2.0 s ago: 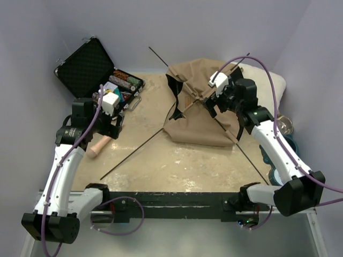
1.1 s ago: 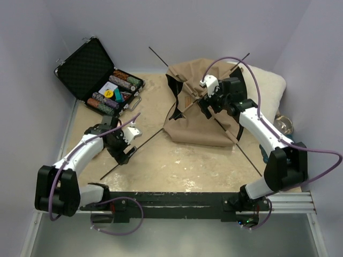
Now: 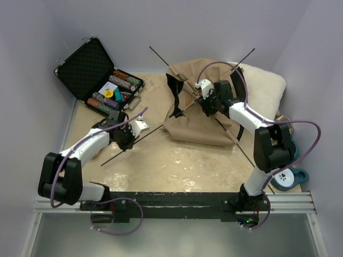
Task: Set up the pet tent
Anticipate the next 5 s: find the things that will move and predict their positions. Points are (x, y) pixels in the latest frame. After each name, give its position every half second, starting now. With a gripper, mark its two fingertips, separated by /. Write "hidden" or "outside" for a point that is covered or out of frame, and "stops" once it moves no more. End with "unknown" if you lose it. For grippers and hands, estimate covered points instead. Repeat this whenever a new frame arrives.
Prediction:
robot's left gripper: (132, 147)/(132, 147) (142, 132)/(142, 132) (153, 120)/(153, 120) (154, 119)/(154, 119) (154, 120)/(154, 120) (137, 123)/(140, 131) (132, 133)/(132, 133) (137, 128)/(137, 128) (139, 127)/(139, 127) (127, 112)/(136, 124) (121, 111)/(133, 121)
robot's right gripper: (203, 111)/(208, 107) (202, 105)/(202, 105) (195, 113)/(202, 101) (174, 113)/(175, 91) (161, 119)/(160, 111) (162, 115)/(162, 115) (161, 120)/(158, 105) (143, 124)/(141, 114) (141, 124)/(139, 117) (142, 116)/(142, 115) (148, 101)/(148, 101)

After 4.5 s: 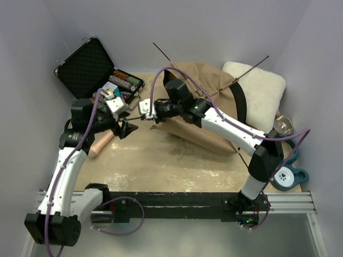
tan fabric pet tent with black poles: (202, 106) (204, 103) (206, 100) (209, 98) (211, 99) (210, 100) (208, 102) (207, 102) (205, 102) stops
robot's left gripper: (130, 114)/(138, 126) (120, 110)/(133, 120) (144, 116)/(152, 129) (159, 102)/(167, 117) (169, 105)/(172, 110) (169, 107)/(169, 107) (160, 110)/(160, 110) (156, 111)/(156, 111) (153, 112)/(153, 112) stops
robot's right gripper: (142, 117)/(142, 117) (148, 102)/(148, 101) (151, 89)/(151, 89) (157, 86)/(157, 85) (161, 84)/(161, 84) (167, 81)/(168, 80) (179, 90)/(179, 89) (177, 101)/(177, 100) (174, 102)/(174, 102) stops

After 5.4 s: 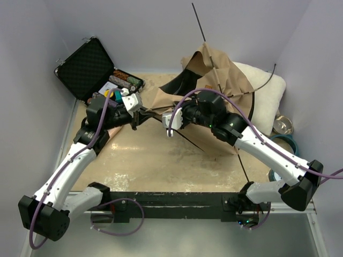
tan fabric pet tent with black poles: (206, 102) (208, 103) (209, 103) (211, 104) (212, 106) (211, 108) (212, 110) (211, 110) (208, 111) (209, 112) (211, 113)
robot's left gripper: (154, 112)/(155, 112) (155, 113)/(155, 113) (156, 117)/(156, 117) (159, 118)/(160, 120) (141, 103)/(147, 112) (153, 121)/(155, 128) (160, 120)/(161, 121) (164, 124)/(164, 124) (160, 125)/(160, 126) (160, 125)/(161, 127) (169, 124)/(169, 126)
robot's right gripper: (175, 103)/(175, 102) (176, 103)/(176, 103) (177, 106)/(176, 105) (176, 107)/(176, 106) (174, 111)/(174, 110) (173, 114)/(173, 113) (174, 115)/(173, 115) (173, 116)/(173, 116) (177, 115)/(176, 110) (176, 115)/(176, 115) (178, 115)/(178, 115)

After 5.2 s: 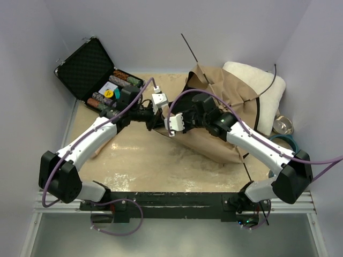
tan fabric pet tent with black poles: (211, 113) (200, 119) (195, 122) (195, 122) (194, 122) (194, 123) (197, 124) (197, 124) (195, 125) (192, 123) (187, 111)
robot's left gripper: (169, 124)/(169, 125) (153, 136)/(153, 137) (151, 135)/(151, 136) (151, 135)/(151, 135) (150, 135)/(150, 135) (153, 134)/(155, 140) (180, 119)/(183, 123) (199, 115)/(202, 117) (202, 118)/(202, 118) (191, 117)/(191, 117) (185, 105)/(185, 105)
robot's right gripper: (179, 116)/(179, 116) (182, 114)/(183, 99) (208, 106)/(217, 94) (200, 113)/(208, 103) (203, 115)/(208, 107) (205, 113)/(206, 112) (205, 113)/(205, 113) (204, 113)/(204, 113) (204, 113)/(204, 113) (202, 105)/(202, 105) (202, 89)/(203, 88)

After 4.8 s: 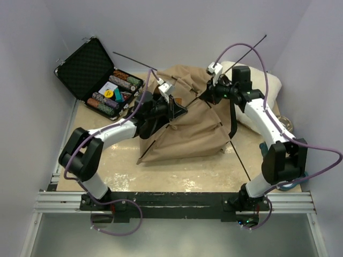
tan fabric pet tent with black poles: (189, 115) (182, 104) (179, 102) (180, 101) (181, 100) (181, 99) (184, 86) (190, 71) (197, 62) (204, 54) (196, 49)
robot's left gripper: (187, 110)/(187, 110) (182, 99)/(182, 99) (177, 96)/(177, 96) (179, 97)/(179, 97) (180, 98)/(180, 98) (180, 98)/(180, 98) (170, 96)/(170, 96) (183, 74)/(185, 80) (161, 80)/(168, 91) (173, 89)/(176, 96) (190, 77)/(191, 79)
robot's right gripper: (203, 96)/(203, 95) (214, 71)/(224, 63) (233, 65)/(250, 55) (224, 71)/(235, 66) (217, 73)/(227, 67) (220, 71)/(222, 69) (230, 48)/(230, 47) (244, 20)/(244, 20) (247, 4)/(247, 4) (226, 2)/(226, 2) (205, 7)/(205, 6)

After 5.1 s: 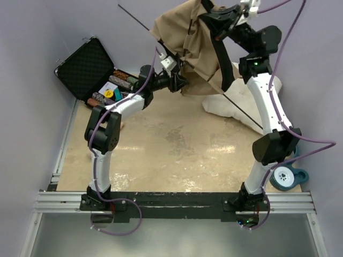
tan fabric pet tent with black poles: (195, 49) (183, 61) (180, 72) (173, 76) (171, 83) (171, 91) (173, 107) (178, 121) (181, 123) (171, 115) (150, 103)
robot's left gripper: (186, 79)/(188, 82) (146, 94)/(154, 107) (123, 22)/(135, 49) (139, 3)/(145, 37) (140, 14)/(142, 36) (153, 75)/(153, 75) (156, 88)/(156, 88) (161, 117)/(161, 117) (160, 139)/(160, 139) stops
robot's right gripper: (199, 13)/(199, 13) (180, 38)/(180, 38) (171, 58)/(171, 57) (165, 68)/(166, 68) (161, 74)/(161, 74) (159, 97)/(159, 97) (154, 122)/(154, 122) (157, 138)/(157, 136) (176, 121)/(178, 102) (182, 140)/(181, 122) (168, 126)/(167, 110)

